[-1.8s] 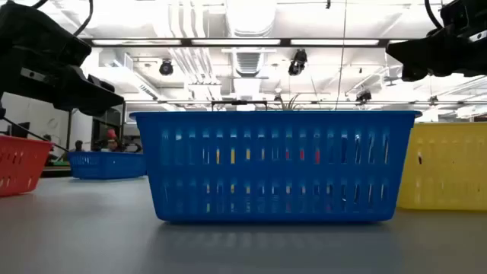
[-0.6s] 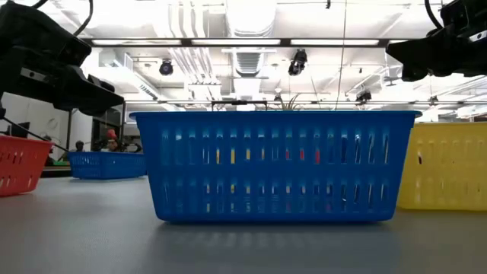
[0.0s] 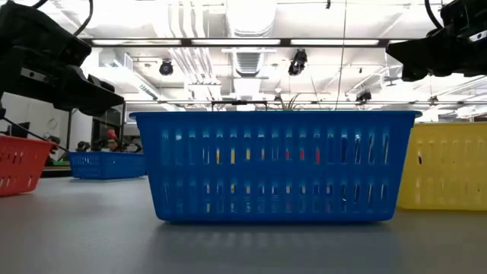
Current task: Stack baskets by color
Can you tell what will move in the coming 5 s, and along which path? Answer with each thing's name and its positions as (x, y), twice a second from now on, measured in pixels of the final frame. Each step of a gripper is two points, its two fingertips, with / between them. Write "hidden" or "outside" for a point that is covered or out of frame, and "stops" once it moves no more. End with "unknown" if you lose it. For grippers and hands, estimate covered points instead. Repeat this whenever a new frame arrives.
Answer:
robot's left gripper: (119, 109)/(119, 109) (119, 109)/(119, 109) (119, 109)/(119, 109) (135, 102)/(135, 102) (140, 45)/(140, 45) (139, 6)/(139, 6) outside outside outside outside outside
robot's right gripper: (387, 66)/(387, 66) (387, 66)/(387, 66) (387, 66)/(387, 66) (387, 62)/(387, 62) (388, 52)/(388, 52) (389, 50)/(389, 50) (390, 43)/(390, 43) (390, 41)/(390, 41) (389, 44)/(389, 44) (389, 47)/(389, 47) (388, 52)/(388, 52)

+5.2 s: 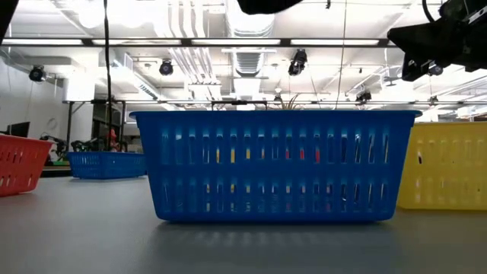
blue plastic basket: (275, 166) (275, 166) (275, 166) (276, 166) (278, 120) (260, 33) (208, 22) (158, 72) (122, 114) (112, 132) (111, 137)
robot's left gripper: outside (316, 37)/outside (304, 105)/(301, 77) (309, 136)/(309, 116) (295, 113)/(295, 112) outside outside (178, 61)/(178, 61) (143, 115)/(143, 115) (133, 127)/(133, 127) (134, 134)/(134, 134)
robot's right gripper: (388, 51)/(388, 51) (388, 53)/(388, 53) (388, 54)/(388, 54) (388, 54)/(388, 54) (388, 54)/(388, 54) (388, 54)/(388, 54) (388, 55)/(387, 55) (387, 59)/(387, 59) stops

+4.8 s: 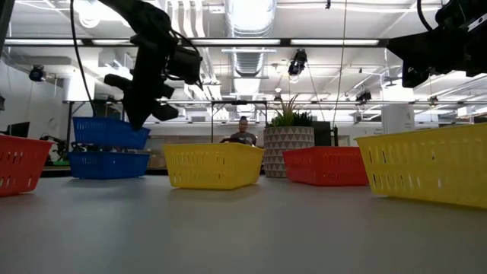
blue plastic basket: (111, 132) (110, 145) (110, 156) (110, 162) stops
robot's left gripper: (135, 129)/(135, 129) (132, 139)/(132, 139) (133, 139)/(136, 141) (135, 129)/(140, 133) (191, 93)/(196, 92) (202, 108)/(204, 109) (222, 116)/(222, 118) (234, 120)/(240, 119) (236, 135)/(244, 134) (234, 147)/(242, 147) (230, 158)/(238, 159)
robot's right gripper: (387, 62)/(387, 62) (387, 62)/(387, 62) (387, 67)/(387, 67) (387, 80)/(387, 80) (387, 80)/(387, 80) (387, 80)/(387, 80) (385, 83)/(385, 83) stops

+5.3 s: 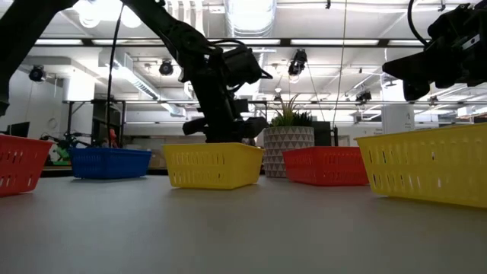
red plastic basket: hidden hidden (218, 111) (200, 38) hidden (16, 59) (17, 100) (17, 133) (18, 155) (18, 159) (18, 159)
robot's left gripper: (233, 160)/(236, 160) (234, 155)/(235, 155) (223, 100)/(223, 100) outside outside outside outside outside outside (147, 31)/(153, 27) (228, 42)/(228, 42)

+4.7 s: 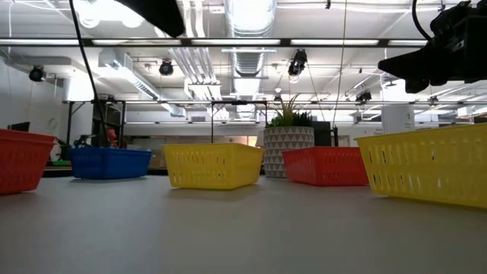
yellow plastic basket: (214, 165) (214, 165) (214, 165) (214, 165) (214, 165) (214, 165) (214, 165) (214, 165) (214, 165) (214, 165) (224, 136)
robot's left gripper: (179, 36)/(183, 34) (235, 37)/(235, 37) outside outside outside outside outside outside outside stops
robot's right gripper: (379, 82)/(379, 82) (378, 82)/(378, 82) (373, 90)/(373, 90) (350, 72)/(350, 72) (303, 60)/(303, 60) (259, 63)/(259, 63) (245, 70)/(245, 70) (220, 77)/(222, 81) (196, 100)/(204, 105) (167, 128)/(179, 129) (180, 138)/(181, 138)

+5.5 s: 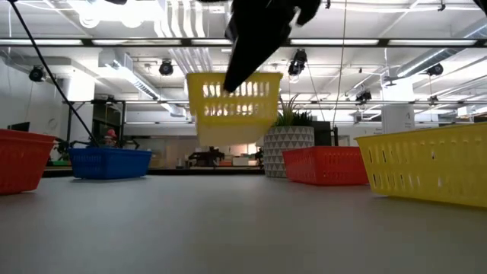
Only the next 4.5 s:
yellow plastic basket: (234, 107) (315, 73) (396, 39) (428, 104) (434, 119) (429, 156) stops
robot's right gripper: (224, 75)/(224, 75) (325, 10)/(325, 10) outside outside outside outside (454, 32)/(454, 32) (373, 35)/(373, 35) (328, 67)/(328, 67) (335, 103)/(335, 103)

